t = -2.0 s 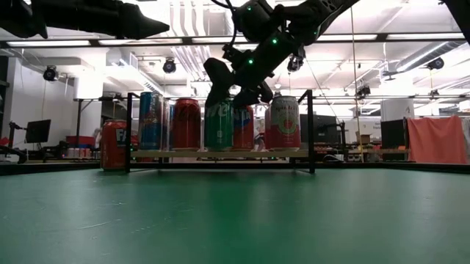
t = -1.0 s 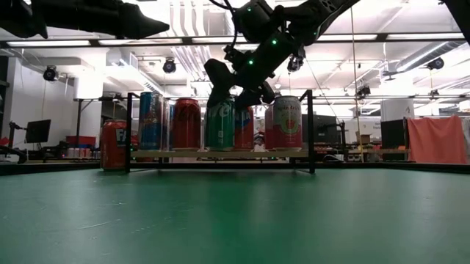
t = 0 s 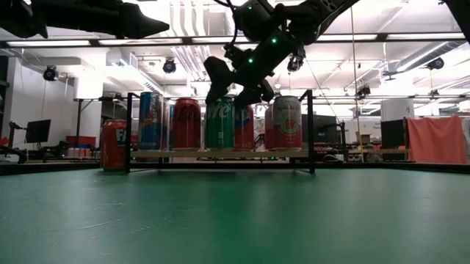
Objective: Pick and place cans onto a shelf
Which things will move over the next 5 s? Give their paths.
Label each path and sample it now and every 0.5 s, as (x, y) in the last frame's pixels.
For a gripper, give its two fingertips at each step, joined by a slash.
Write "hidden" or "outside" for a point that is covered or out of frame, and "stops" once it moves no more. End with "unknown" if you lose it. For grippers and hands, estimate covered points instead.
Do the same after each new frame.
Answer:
robot's right gripper: (208, 102)/(229, 108) (200, 81)/(221, 88) (215, 64)/(228, 71) (237, 85)/(237, 85) (236, 105)/(236, 105) (231, 108)/(231, 108) (230, 105)/(230, 105) (212, 93)/(212, 93) (215, 104)/(215, 104) stops

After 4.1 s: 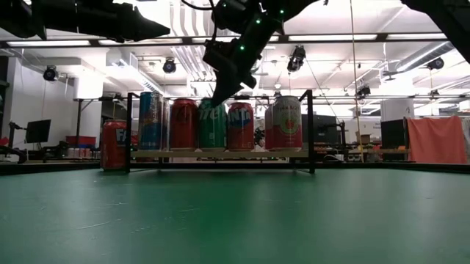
robot's left gripper: (160, 31)/(168, 31) (160, 31)/(168, 31) (160, 31)/(168, 31) (160, 31)/(168, 31) (160, 31)/(168, 31) (160, 31)/(168, 31) (160, 31)/(168, 31) (164, 33)/(166, 17) (170, 2)/outside (110, 36)/outside (39, 9)/outside
robot's right gripper: (215, 104)/(215, 104) (213, 102)/(213, 102) (213, 101)/(213, 101) (211, 100)/(212, 100) (214, 101)/(214, 102) (214, 102)/(215, 102) (215, 99)/(215, 99) (220, 58)/(220, 58) (232, 13)/(232, 14) outside outside

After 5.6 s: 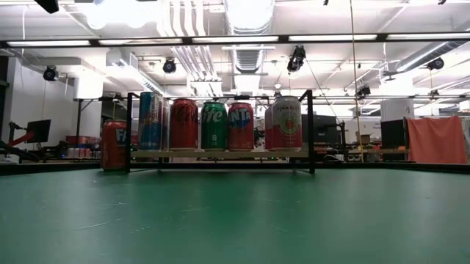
slim silver and blue can: hidden hidden hidden hidden hidden hidden hidden hidden hidden (248, 47) (224, 62)
robot's left gripper: (51, 9)/outside (52, 6)/outside (60, 2)/outside outside outside outside outside outside outside (109, 4)/outside outside
robot's right gripper: outside outside outside outside outside outside outside outside outside (290, 7)/(298, 21) (236, 43)/(249, 52)

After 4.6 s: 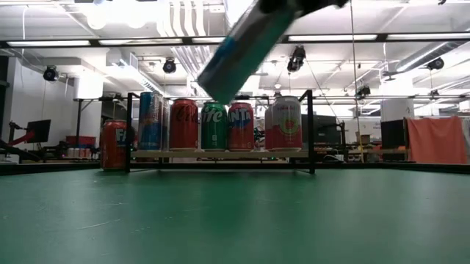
slim silver and blue can: (248, 47) (218, 66) (189, 86) (187, 89) (187, 90) (214, 102) (297, 120) (311, 128) (306, 132) (303, 135) (303, 135)
robot's left gripper: outside outside (122, 37)/(112, 38) (141, 47)/(132, 47) (149, 52)/(138, 48) (163, 66)/(158, 65) (165, 58)/(158, 58) (163, 28)/(157, 27) (156, 15)/(153, 10) (154, 8)/(151, 4) outside
robot's right gripper: (268, 10)/(277, 23) (229, 48)/(242, 57) (202, 59)/(216, 69) (201, 60)/(214, 71) (201, 60)/(215, 72) (208, 62)/(220, 76) (305, 86)/(311, 90) (307, 98)/(315, 101) (301, 105)/(309, 108) (297, 101)/(310, 106) (262, 55)/(278, 67)

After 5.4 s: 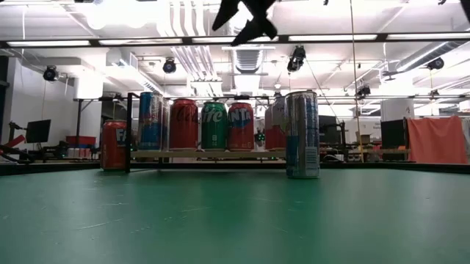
robot's right gripper: (215, 32)/(231, 46) (226, 76)/(239, 81) (244, 91)/(244, 91) (236, 102)/(236, 102) (240, 106)/(240, 106) (245, 109)/(245, 109) (241, 103)/(241, 103) (243, 111)/(243, 111) (246, 111)/(246, 111) (247, 105)/(247, 105) (234, 95)/(234, 95)

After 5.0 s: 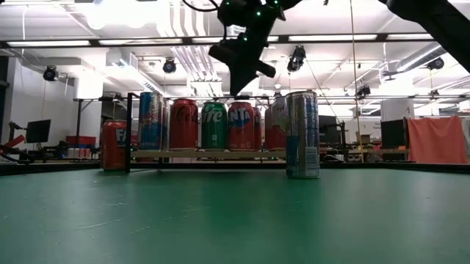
orange Fanta can: (241, 127) (242, 126) (249, 126) stops
robot's right gripper: (234, 95)/(234, 95) (240, 104)/(241, 104) (248, 104)/(248, 104) (247, 95)/(248, 95) (246, 100)/(246, 100) (250, 109)/(250, 109) (251, 106)/(251, 106) (246, 93)/(246, 93) (235, 90)/(235, 90) (216, 64)/(216, 65) (210, 87)/(210, 87)

